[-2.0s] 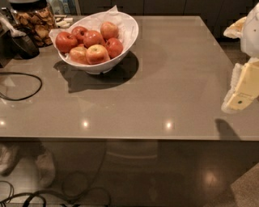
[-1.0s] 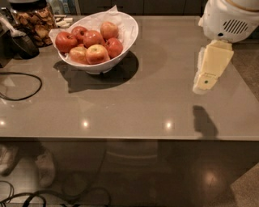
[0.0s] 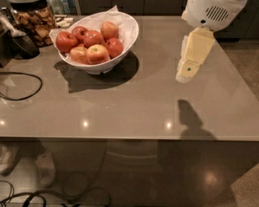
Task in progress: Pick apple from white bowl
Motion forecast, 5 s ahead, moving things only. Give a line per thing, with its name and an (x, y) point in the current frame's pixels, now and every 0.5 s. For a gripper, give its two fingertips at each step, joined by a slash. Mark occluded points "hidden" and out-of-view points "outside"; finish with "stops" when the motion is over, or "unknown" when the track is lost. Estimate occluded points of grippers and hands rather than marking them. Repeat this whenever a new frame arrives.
robot gripper: (182, 80)/(183, 17) (174, 76)/(178, 15) (163, 69)/(175, 14) (144, 60)/(157, 10) (138, 58)/(151, 10) (120, 53)/(132, 8) (108, 50)/(117, 6) (104, 49)/(114, 7) (101, 49)/(111, 9) (99, 49)/(109, 11) (97, 51)/(107, 13)

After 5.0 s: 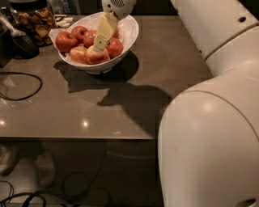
robot gripper: (97, 51)/(107, 13) (97, 53)/(108, 16) (97, 55)/(107, 18) (97, 57)/(107, 20) (96, 59)/(106, 23) (99, 61)/(109, 26) (99, 63)/(109, 28) (96, 59)/(107, 24) (94, 55)/(104, 21) (91, 51)/(102, 18) (91, 51)/(101, 19)

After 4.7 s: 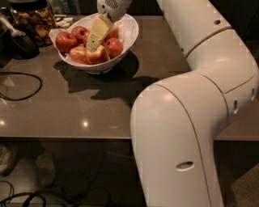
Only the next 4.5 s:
red-yellow apple: (98, 55) (98, 55) (98, 55) (98, 55) (98, 55) (98, 55) (97, 53) (95, 49) (94, 43) (90, 35)
robot gripper: (91, 49)/(101, 17) (91, 52)/(101, 20) (91, 55)/(101, 23) (91, 58)/(101, 29) (93, 59)/(99, 44) (92, 59)/(99, 44) (91, 56)/(98, 42) (90, 51)/(96, 38) (89, 46)/(95, 32) (85, 37)/(91, 24)

